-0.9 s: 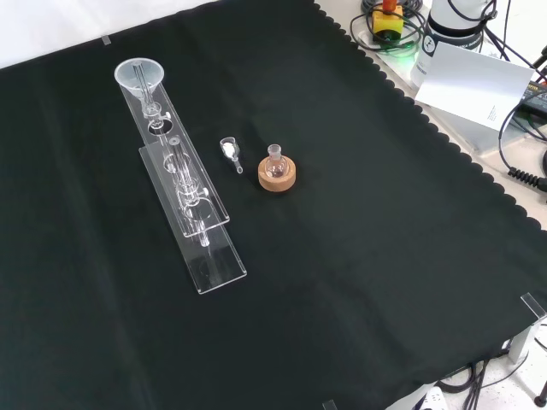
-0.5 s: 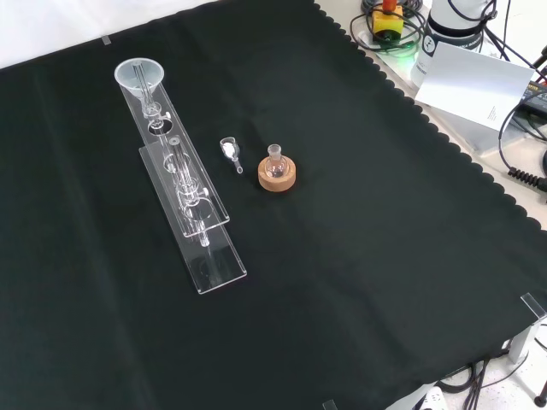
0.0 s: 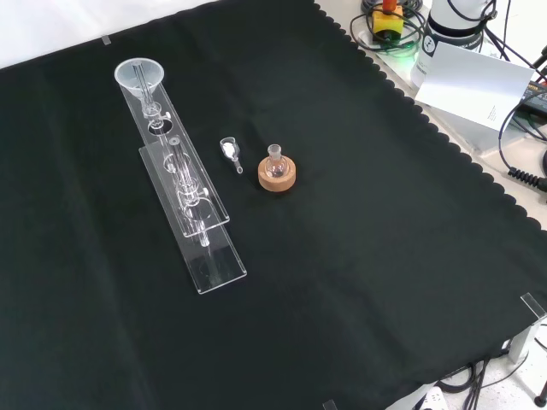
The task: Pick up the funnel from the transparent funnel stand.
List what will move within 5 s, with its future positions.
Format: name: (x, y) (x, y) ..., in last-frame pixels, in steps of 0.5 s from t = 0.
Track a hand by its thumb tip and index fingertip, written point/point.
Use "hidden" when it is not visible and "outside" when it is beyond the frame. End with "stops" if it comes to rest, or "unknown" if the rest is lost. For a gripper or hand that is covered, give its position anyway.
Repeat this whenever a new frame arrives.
five-fingered robot hand: outside outside outside outside (191, 5)/(123, 0) (184, 29)/(115, 17) (181, 50)/(106, 36) (180, 68)/(100, 59) (182, 77)/(102, 72) (182, 82)/(101, 76) (181, 85)/(99, 78)

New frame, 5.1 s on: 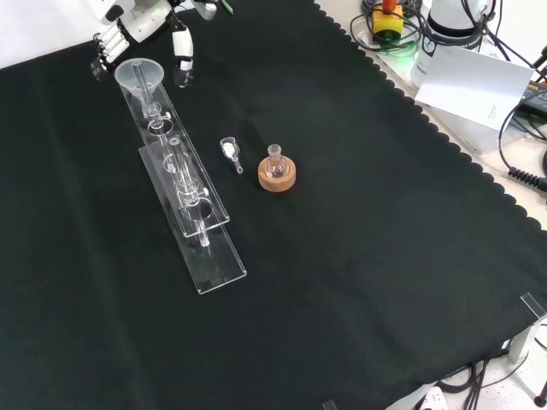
translucent plastic funnel: (140, 80) (140, 80) (140, 80) (140, 80) (140, 80) (142, 77) (141, 69) (141, 61) (150, 39) (159, 18) (165, 5)
five-fingered robot hand: (180, 85)/(99, 79) (179, 88)/(98, 81) (177, 89)/(97, 82) (175, 89)/(98, 84) (173, 90)/(102, 86) (170, 84)/(105, 81) (170, 74)/(105, 70) (170, 65)/(104, 59) (180, 43)/(116, 36) (189, 22)/(127, 14) (195, 9)/(134, 0)

